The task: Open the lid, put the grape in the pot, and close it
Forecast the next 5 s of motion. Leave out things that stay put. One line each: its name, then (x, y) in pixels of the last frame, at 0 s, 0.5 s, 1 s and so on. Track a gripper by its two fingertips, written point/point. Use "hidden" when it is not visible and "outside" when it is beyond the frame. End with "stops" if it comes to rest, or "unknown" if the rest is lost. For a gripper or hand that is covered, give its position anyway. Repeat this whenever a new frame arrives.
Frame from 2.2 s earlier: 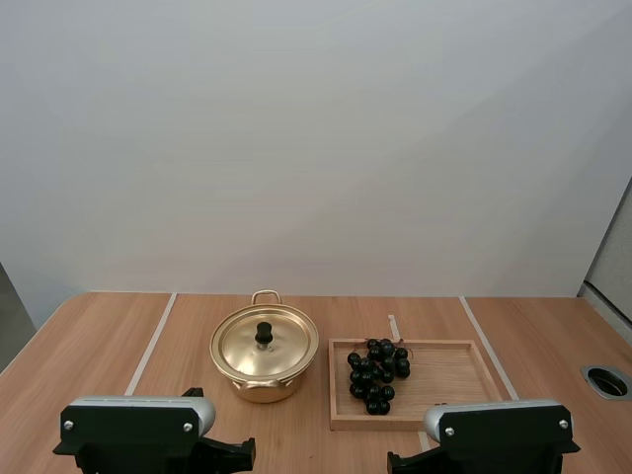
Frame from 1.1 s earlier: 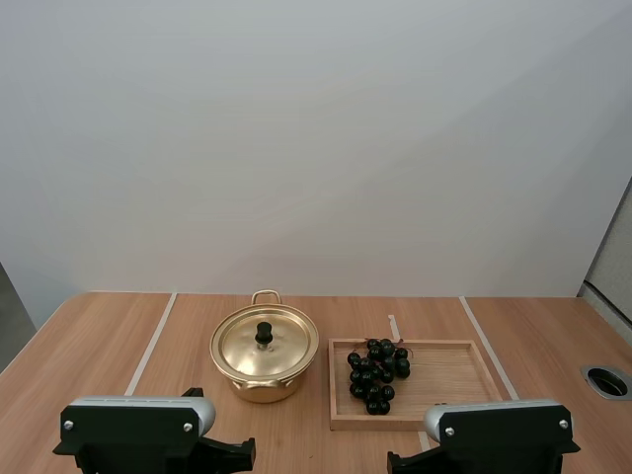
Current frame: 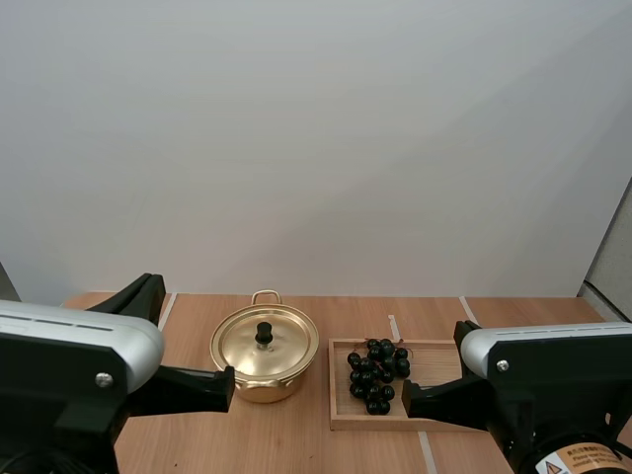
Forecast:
gold pot lid with black knob: (265, 342) (265, 342) (265, 342) (265, 342) (265, 342) (265, 342) (264, 342) (263, 333) (258, 289) (254, 245) (253, 245)
robot's left gripper: (150, 290)/(150, 290) (119, 301)/(193, 303) (157, 330)/(226, 345) (211, 293)/(257, 320) (239, 304)/(274, 326) (258, 312)/(288, 332) (259, 317)/(287, 335) (267, 327)/(279, 334) (266, 277)/(278, 286) (257, 222)/(271, 234) (253, 213)/(269, 226)
robot's right gripper: (463, 334)/(463, 334) (428, 339)/(496, 337) (413, 356)/(477, 353) (396, 382)/(453, 382) (395, 384)/(453, 384) (395, 384)/(453, 384) (396, 383)/(453, 383) (396, 383)/(453, 383) (380, 361)/(435, 358) (371, 356)/(419, 356) (364, 343)/(406, 347)

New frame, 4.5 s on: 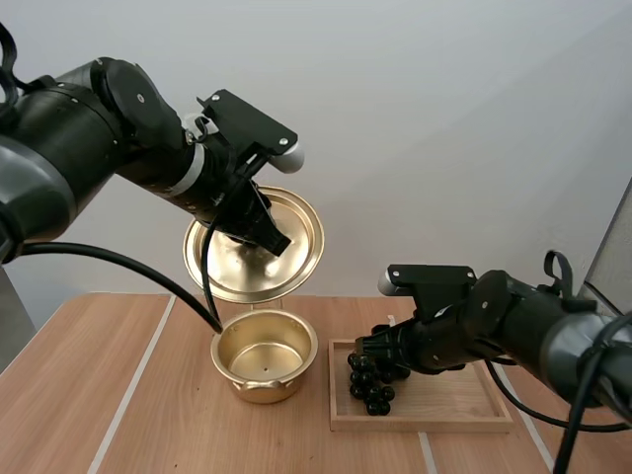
gold pot lid with black knob: (254, 245) (253, 245) (252, 245) (252, 242) (251, 235) (223, 164) (176, 50) (166, 26) (164, 25) (165, 26) (173, 46)
bunch of dark grapes: (377, 374) (378, 375) (378, 375) (379, 366) (380, 342) (341, 325) (277, 312) (262, 327) (260, 350) stops
robot's left gripper: (257, 222)/(271, 234) (253, 213)/(269, 226) (254, 219)/(269, 232) (254, 219)/(269, 232) (254, 219)/(269, 232) (240, 125)/(261, 140) outside/(203, 14) outside outside outside outside/(189, 13)
robot's right gripper: (371, 356)/(419, 356) (364, 343)/(406, 347) (364, 351)/(403, 356) (366, 358)/(396, 361) (369, 322)/(398, 322) (350, 258)/(379, 260) (248, 259)/(277, 254) (246, 304)/(272, 297) (238, 310)/(278, 301) (253, 302)/(273, 296) (337, 294)/(337, 294)

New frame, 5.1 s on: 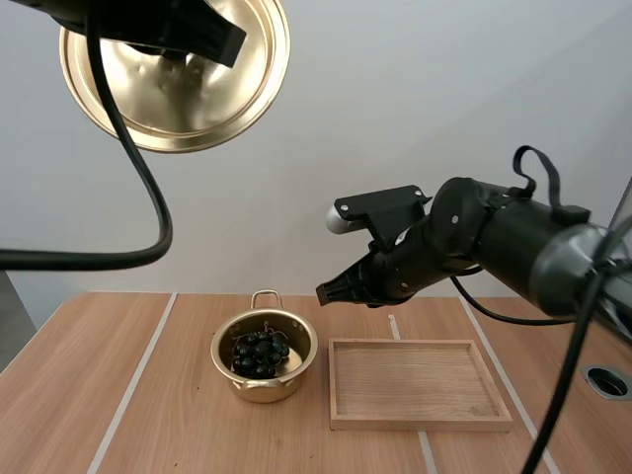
gold pot lid with black knob: (175, 50) (224, 193) (243, 258) (255, 303) (265, 341) stops
robot's left gripper: (164, 5)/(195, 24) (229, 156)/(246, 169) (256, 283)/(267, 293) (264, 311)/(273, 321) (271, 321)/(280, 330) (271, 318)/(280, 328) (263, 304)/(288, 330) (253, 255)/(284, 291) (222, 209)/(264, 253) (210, 283)/(210, 283) (176, 286)/(176, 286)
robot's right gripper: (345, 293)/(345, 293) (383, 313)/(383, 313) (391, 334)/(392, 334) (392, 334)/(392, 334) (392, 335)/(392, 335) (392, 335)/(392, 335) (392, 338)/(392, 338) (392, 339)/(392, 339) (408, 338)/(408, 337) (436, 343)/(436, 343) (449, 356)/(449, 356)

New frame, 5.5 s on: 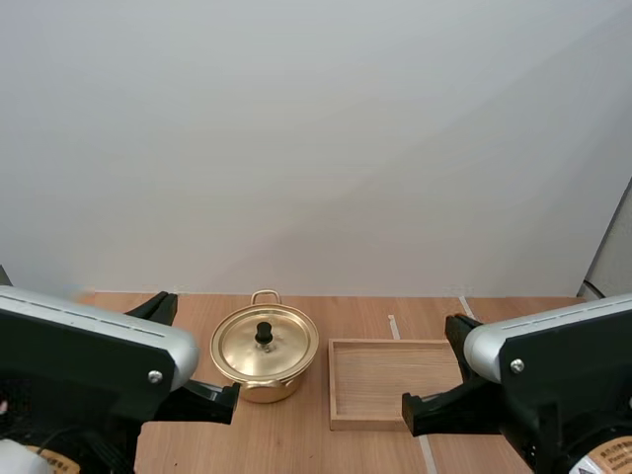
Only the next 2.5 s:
robot's left gripper: (165, 307)/(165, 307) (183, 341)/(183, 341) (194, 384)/(194, 384) (194, 400)/(194, 400) stops
robot's right gripper: (453, 326)/(453, 326) (450, 370)/(450, 370) (445, 411)/(445, 411) stops

